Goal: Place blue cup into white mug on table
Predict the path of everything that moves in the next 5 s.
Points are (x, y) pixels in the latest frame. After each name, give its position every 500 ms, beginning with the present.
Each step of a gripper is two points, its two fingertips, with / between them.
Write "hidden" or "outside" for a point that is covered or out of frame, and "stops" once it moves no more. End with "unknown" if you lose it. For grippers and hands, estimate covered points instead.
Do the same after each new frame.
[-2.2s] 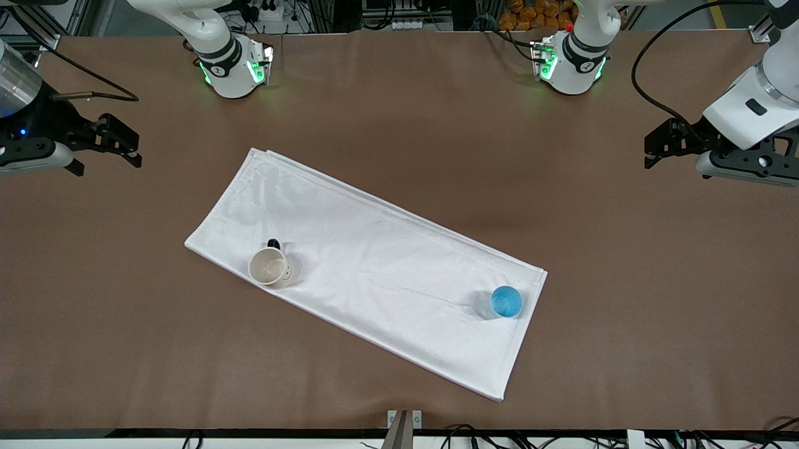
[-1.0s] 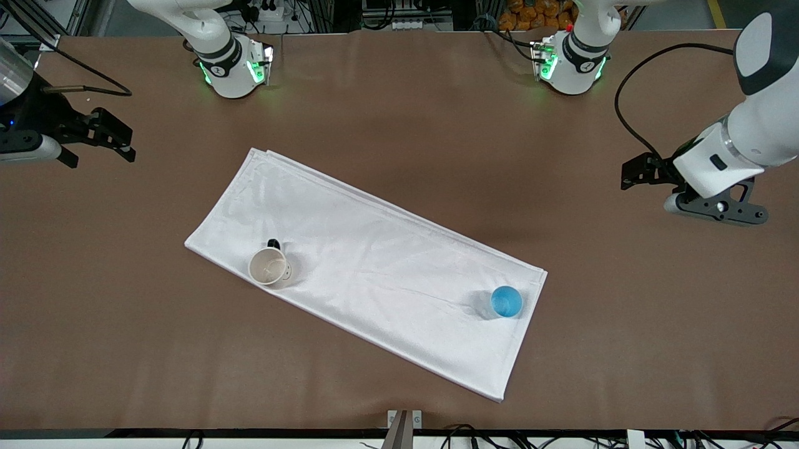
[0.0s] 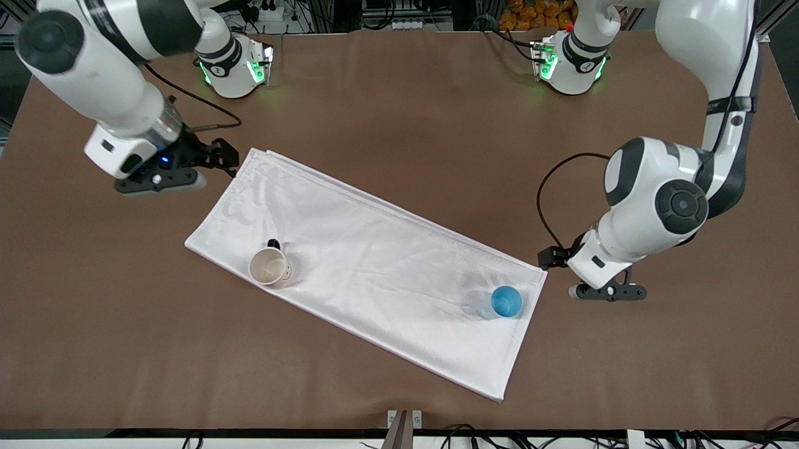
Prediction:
white mug with black handle: (271, 266) (271, 266) (271, 266) (271, 266) (273, 270) (314, 260) (378, 222) (446, 178) (449, 185) stops
blue cup: (503, 302) (503, 302) (503, 302) (503, 302) (509, 306) (528, 294) (543, 265) (558, 232) (527, 218) (514, 202) (500, 186)
robot's left gripper: (544, 267)/(583, 268) (533, 296)/(570, 294) (512, 307)/(546, 303) (507, 304)/(533, 301) (517, 308)/(519, 308) (536, 295)/(538, 295) (570, 265)/(571, 264) (572, 233)/(574, 233) (540, 219)/(541, 219) (520, 207)/(521, 207) (514, 184)/(515, 184)
robot's right gripper: (188, 180)/(232, 174) (244, 215)/(282, 211) (256, 234)/(291, 231) (254, 246)/(283, 245) (268, 251)/(274, 251) (307, 237)/(314, 238) (396, 185)/(403, 185) (441, 159)/(447, 159) (444, 165)/(450, 164) (439, 160)/(465, 160) (417, 125)/(456, 126)

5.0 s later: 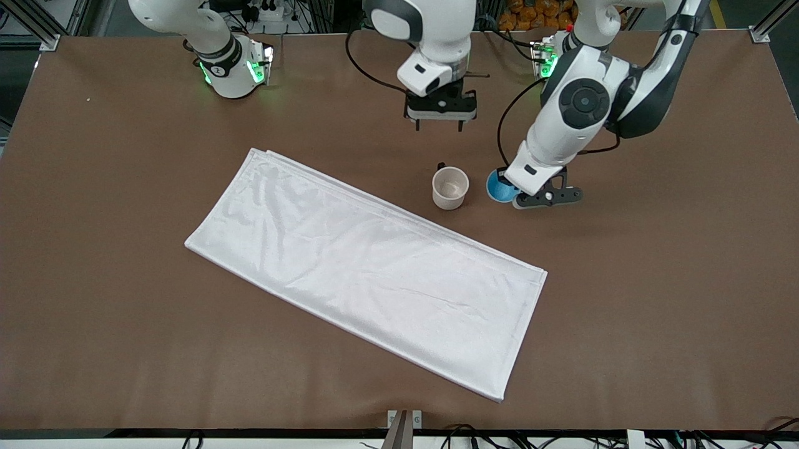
blue cup: (502, 187) (478, 168) (462, 169) (450, 176) (450, 185) stops
robot's left gripper: (516, 186)/(517, 186) (493, 165)/(494, 165) (470, 164)/(472, 164) (466, 170)/(468, 170) (458, 187)/(472, 185) (508, 246)/(545, 235) (548, 255)/(588, 249) (601, 221)/(647, 222) (614, 186)/(661, 189) (668, 176)/(717, 177) (676, 160)/(732, 168)
robot's right gripper: (419, 127)/(458, 128) (360, 109)/(406, 109) (251, 130)/(303, 132) (133, 154)/(187, 154) (89, 164)/(142, 163) (74, 167)/(127, 163) (70, 167)/(122, 164) (79, 168)/(132, 163) (85, 168)/(138, 162) stops

